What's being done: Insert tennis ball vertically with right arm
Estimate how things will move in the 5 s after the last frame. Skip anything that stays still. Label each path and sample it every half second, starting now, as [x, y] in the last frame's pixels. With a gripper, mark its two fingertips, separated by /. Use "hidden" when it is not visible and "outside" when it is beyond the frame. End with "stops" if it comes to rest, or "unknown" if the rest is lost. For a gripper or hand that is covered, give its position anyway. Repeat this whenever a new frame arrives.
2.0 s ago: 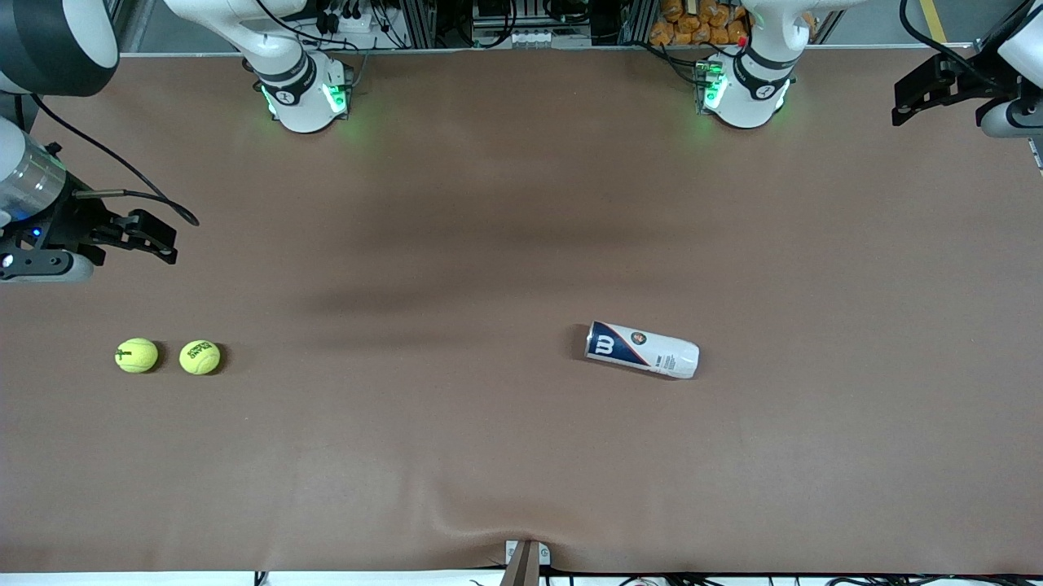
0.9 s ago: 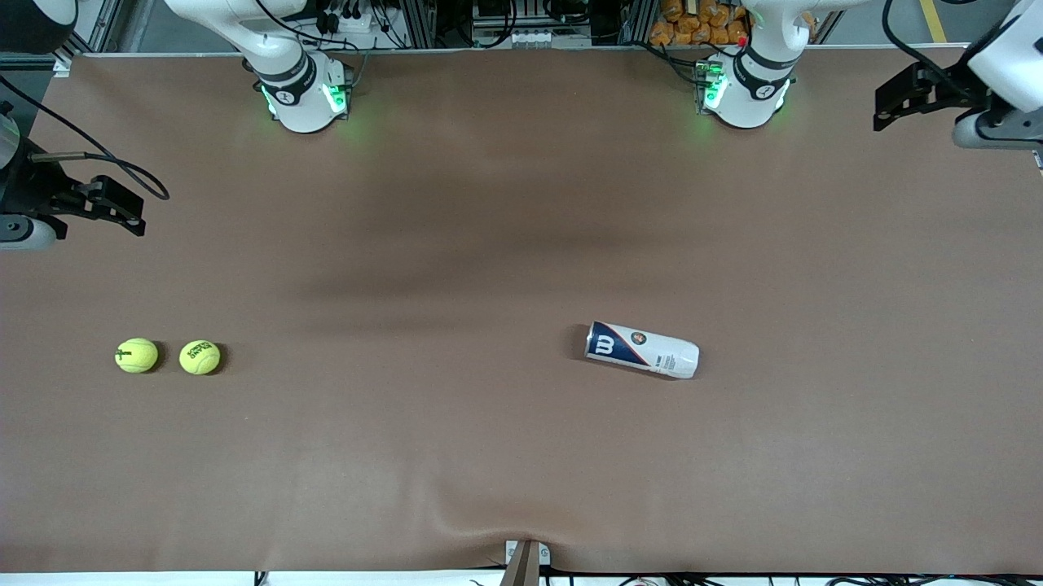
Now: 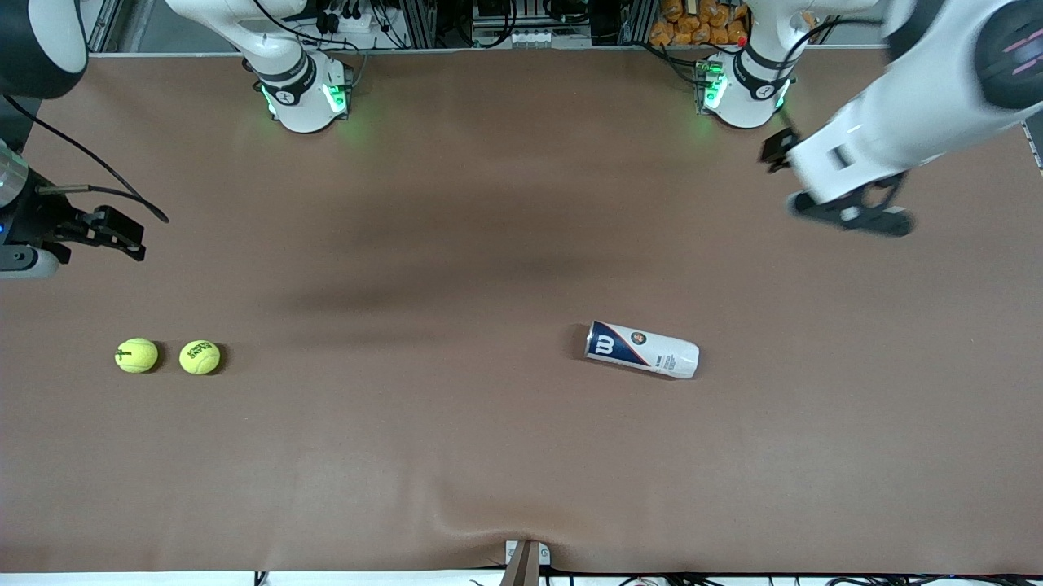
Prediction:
yellow tennis ball: [199, 356] [199, 356] [199, 356] [199, 356] [199, 356] [199, 356] [201, 359] [200, 357] [188, 345] [157, 301] [129, 255]
white and blue tennis ball can: [642, 350] [642, 350] [642, 350] [642, 350] [642, 353] [642, 353] [643, 355] [635, 355] [592, 341] [504, 321] [428, 302]
robot's left gripper: [773, 167]/[839, 180] [704, 232]/[759, 255] [664, 280]/[698, 318] [643, 312]/[660, 354] [633, 331]/[641, 372] [630, 334]/[636, 374] [629, 337]/[635, 373] [635, 350]/[639, 378] [576, 331]/[582, 361] [487, 309]/[498, 340] [411, 294]/[428, 325]
robot's right gripper: [72, 258]/[140, 255] [90, 304]/[152, 302] [114, 327]/[171, 324] [129, 345]/[180, 342] [156, 358]/[203, 355] [169, 360]/[214, 357] [176, 361]/[220, 358] [187, 365]/[219, 362] [172, 350]/[206, 346] [141, 306]/[179, 301] [111, 261]/[154, 255]

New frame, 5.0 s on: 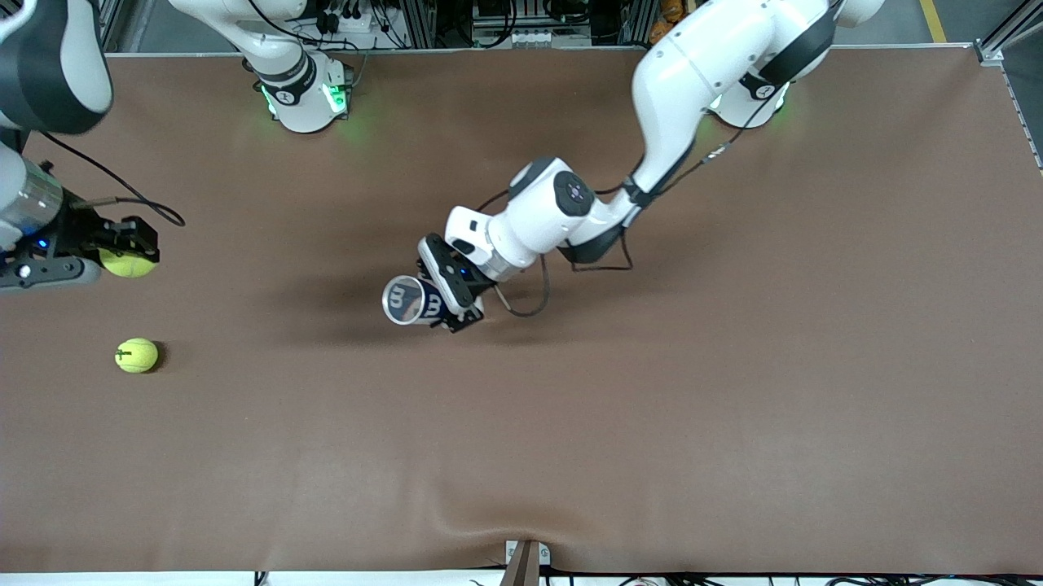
yellow tennis ball: [129, 256] [139, 254] [184, 254] [265, 253] [326, 252] [369, 262] [384, 267] [392, 270] [400, 269] [408, 273] [413, 275]
white and blue tennis ball can: [429, 303] [412, 289] [406, 277] [407, 273] stops
robot's left gripper: [414, 295]/[431, 327] [391, 285]/[411, 314] [386, 273]/[406, 300] [387, 271]/[407, 298] [388, 268]/[410, 298] stops
robot's right gripper: [112, 262]/[155, 257] [122, 258]/[167, 252] [163, 259]/[207, 256] [248, 252]/[289, 254] [313, 248]/[352, 253] [356, 255]/[392, 263] [365, 257]/[400, 264] [360, 254]/[408, 265] [332, 261]/[383, 271] [207, 289]/[262, 290] [95, 326]/[149, 318]

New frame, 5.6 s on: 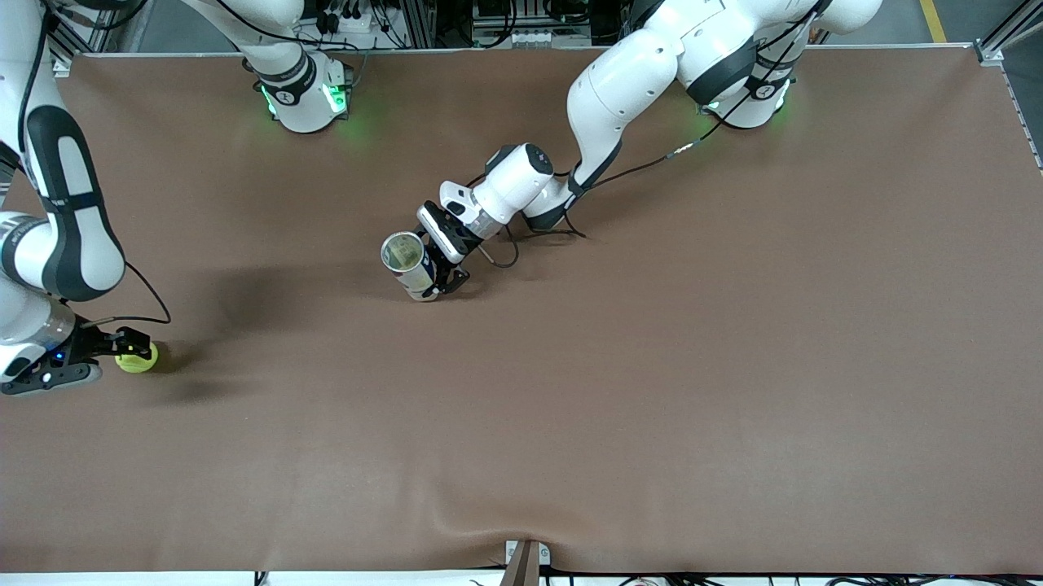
yellow tennis ball: [135, 355] [135, 355] [135, 355] [135, 355] [139, 359] [143, 344] [231, 305] [349, 264] [397, 247] [388, 259] [389, 257]
robot's right gripper: [97, 365]/[146, 354] [113, 361]/[159, 349] [107, 356]/[152, 345] [113, 357]/[155, 347] [125, 360]/[156, 352] [131, 344]/[163, 335] [211, 303]/[248, 301] [349, 245]/[386, 251] [382, 230]/[417, 239] [371, 245]/[406, 254] [371, 243]/[406, 251]

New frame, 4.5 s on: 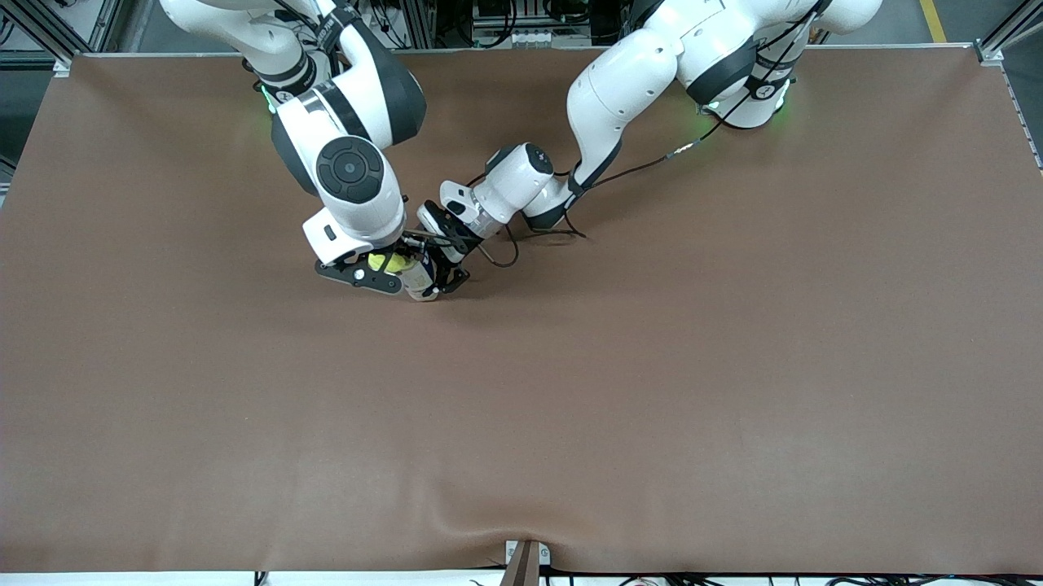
yellow tennis ball: [388, 259] [389, 257] [392, 254] [396, 252] [400, 254] [402, 253] [405, 256] stops
robot's right gripper: [371, 245]/[406, 254] [371, 242]/[406, 251] [374, 238]/[409, 246] [377, 236]/[413, 245] [369, 234]/[418, 246] [350, 236]/[400, 247] [350, 236]/[400, 247] [305, 244]/[360, 251] [183, 242]/[247, 244] [110, 245]/[180, 242] [115, 248]/[185, 245]

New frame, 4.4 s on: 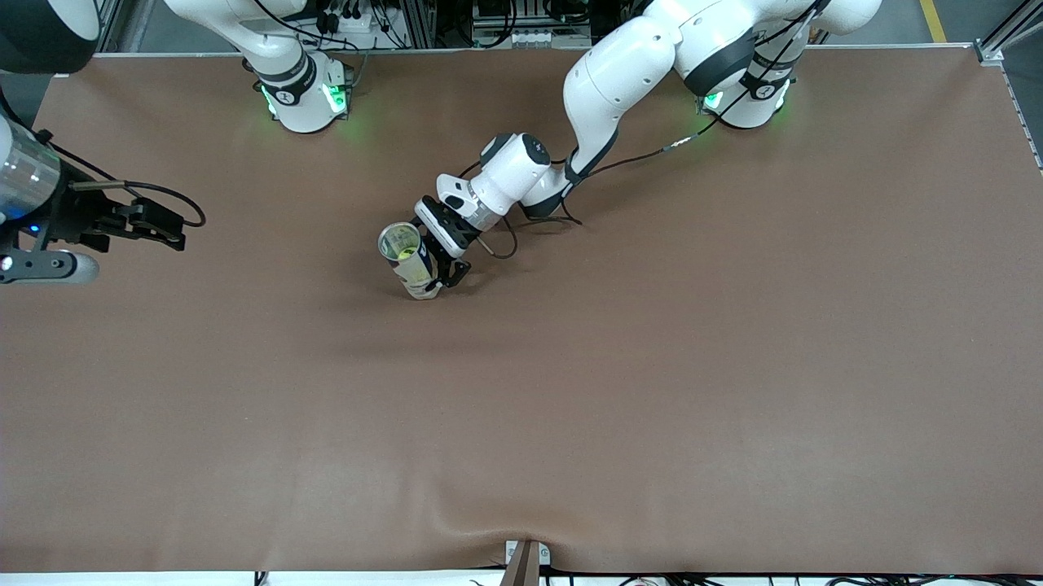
robot's left gripper: [399, 257]/[425, 290] [403, 248]/[428, 281] [413, 247]/[438, 281] [428, 244]/[454, 278] [444, 249]/[471, 281] [469, 265]/[497, 296] [514, 289]/[544, 323] [580, 307]/[614, 341] [673, 302]/[715, 331] [752, 266]/[807, 285] [805, 217]/[869, 228]
robot's right gripper: [112, 244]/[182, 243] [115, 247]/[184, 243] [114, 258]/[184, 255] [128, 232]/[196, 227] [119, 229]/[187, 224] [122, 228]/[190, 222] [117, 228]/[186, 223] [114, 233]/[183, 228] [54, 237]/[126, 237] [43, 229]/[117, 229] [29, 231]/[104, 234]

